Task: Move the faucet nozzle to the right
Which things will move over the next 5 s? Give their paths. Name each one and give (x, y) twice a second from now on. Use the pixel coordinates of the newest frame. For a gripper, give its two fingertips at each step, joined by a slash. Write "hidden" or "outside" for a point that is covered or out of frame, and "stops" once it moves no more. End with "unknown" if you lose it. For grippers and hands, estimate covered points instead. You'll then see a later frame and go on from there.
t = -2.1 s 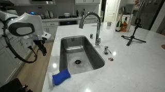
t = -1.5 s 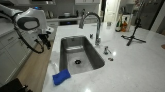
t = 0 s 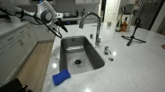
chrome gooseneck faucet: (92, 25) (92, 25) (92, 25) (92, 25) (92, 25) (92, 25) (92, 25) (93, 25) (94, 26) (94, 26) (95, 26)
gripper: (67, 32)/(64, 29) (72, 27)/(68, 24) (74, 24)/(70, 21) (77, 23)/(73, 21) (79, 24)/(76, 23) (80, 23)/(80, 23) (81, 22)/(81, 22) (82, 23)/(81, 23) (86, 26)/(86, 26) (87, 28)/(87, 28) (89, 30)/(89, 30)

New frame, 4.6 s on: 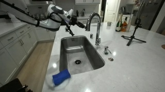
chrome gooseneck faucet: (95, 26) (96, 26) (97, 27) (98, 27) (98, 27) (98, 27) (98, 27) (98, 27) (98, 27) (99, 27) (100, 27)
gripper: (87, 28)/(87, 28) (90, 30)/(90, 30) (93, 31)/(93, 31) (98, 33)/(98, 33) (96, 37)/(95, 36) (88, 39)/(85, 35) (88, 36)/(84, 32) (90, 34)/(89, 32) (94, 33)/(94, 33) (96, 32)/(96, 32) (99, 30)/(99, 30)

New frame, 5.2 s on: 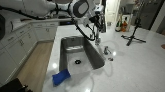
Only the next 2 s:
gripper: (101, 31)/(101, 31) (103, 32)/(103, 32) (93, 35)/(93, 35) (81, 31)/(81, 31) (77, 30)/(75, 29)

